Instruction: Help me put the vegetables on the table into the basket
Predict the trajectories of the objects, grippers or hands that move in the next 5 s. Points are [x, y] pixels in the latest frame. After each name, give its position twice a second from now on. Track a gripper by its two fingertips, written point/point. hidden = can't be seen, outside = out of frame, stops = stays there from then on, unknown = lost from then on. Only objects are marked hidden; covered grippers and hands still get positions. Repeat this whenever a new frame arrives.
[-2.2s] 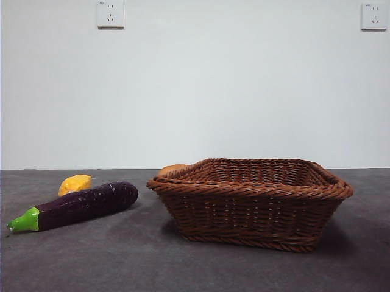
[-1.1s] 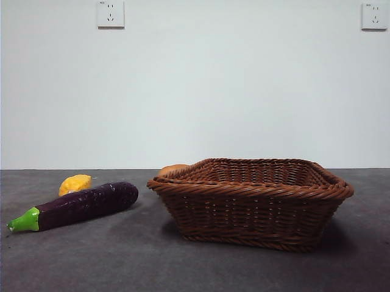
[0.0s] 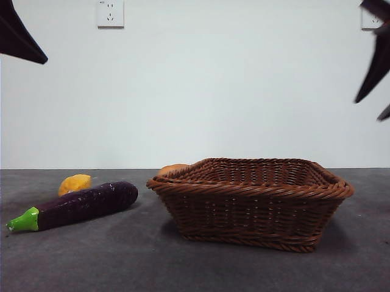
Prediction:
brown wicker basket: [250, 203] [250, 203] [262, 204] [305, 174] [333, 132] [335, 125] [336, 124] [336, 122] [344, 140] [337, 144] [338, 146]
yellow corn cob: [75, 187] [75, 187] [75, 187] [75, 187] [75, 187] [75, 187] [98, 146] [135, 79] [247, 50] [274, 107] [280, 133]
left gripper: [44, 62]/[46, 60] [41, 71]/[44, 68] [37, 77]/[40, 74] [32, 108]/[42, 103] [45, 156]/[81, 149] [52, 183]/[104, 176] [78, 147]/[122, 142] [120, 77]/[151, 76] [231, 53]/[270, 45] [237, 96]/[280, 82] [171, 101]/[217, 82]
right gripper: [356, 102]/[378, 119] [292, 150]/[352, 185] [298, 184]/[339, 205] [352, 155]/[361, 156] [387, 107]/[389, 108] [389, 100]/[389, 102] [389, 100]/[389, 101] [389, 99]/[389, 100] [389, 111]/[389, 112] [389, 115]/[389, 116] [389, 117]/[389, 118]

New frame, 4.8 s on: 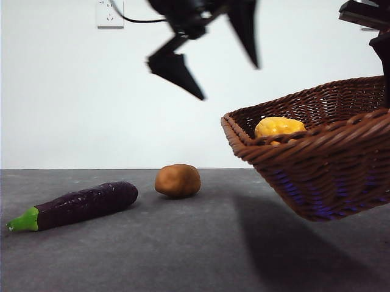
brown wicker basket: [338, 146] [338, 146] [338, 146] [338, 146] [334, 141] [327, 133] stops
yellow corn cob: [280, 133] [280, 133] [280, 133] [280, 132] [274, 127] [265, 119] stops
brown potato: [177, 181] [177, 181] [178, 181] [178, 163] [186, 48] [282, 50] [336, 97] [327, 108] [329, 111] [328, 112] [326, 113]
purple eggplant with green stem: [76, 206] [76, 206] [76, 206] [76, 206] [76, 206] [76, 206] [76, 206] [76, 206] [75, 206] [75, 206] [96, 155]
left gripper: [203, 99]/[257, 68] [150, 121]/[188, 114] [160, 172]/[194, 171] [166, 163]/[197, 167] [167, 53]/[210, 48] [240, 55]/[298, 24] [227, 74]/[290, 32] [112, 80]/[162, 60] [74, 169]/[115, 177] [74, 193]/[102, 203] [94, 150]/[116, 156]
right gripper: [389, 117]/[389, 118] [389, 117]/[389, 118] [389, 117]/[389, 118] [389, 117]/[389, 118] [385, 114]/[389, 115] [380, 105]/[389, 106] [381, 105]/[389, 106] [381, 106]/[389, 108] [379, 108]/[389, 109] stops

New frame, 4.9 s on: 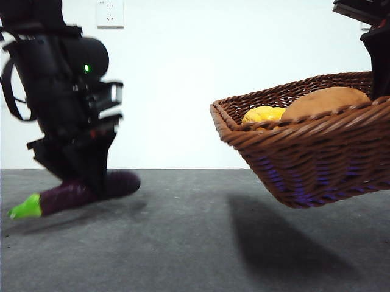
brown wicker basket: [327, 136] [326, 134] [305, 123] [301, 136] [301, 148] [298, 167] [303, 187] stops
yellow corn cob: [266, 121] [265, 120] hidden [227, 120] [239, 133] [246, 156] [254, 171] stops
brown potato: [327, 113] [322, 112] [296, 92] [286, 109] [281, 131] [281, 157] [289, 174] stops
purple eggplant with green stem: [77, 194] [170, 6] [248, 22] [270, 81] [281, 120] [280, 147] [286, 167] stops
left gripper: [78, 187]/[101, 196] [159, 9]/[178, 3] [234, 31]/[258, 21] [231, 21]/[241, 5] outside outside outside outside outside outside outside
right gripper: [377, 108]/[388, 109] [375, 107]/[386, 109] [354, 95]/[366, 96] [341, 105]/[354, 105] [331, 125]/[342, 125] [317, 153]/[334, 154] [316, 167]/[361, 171] [348, 31]/[366, 33] outside outside outside

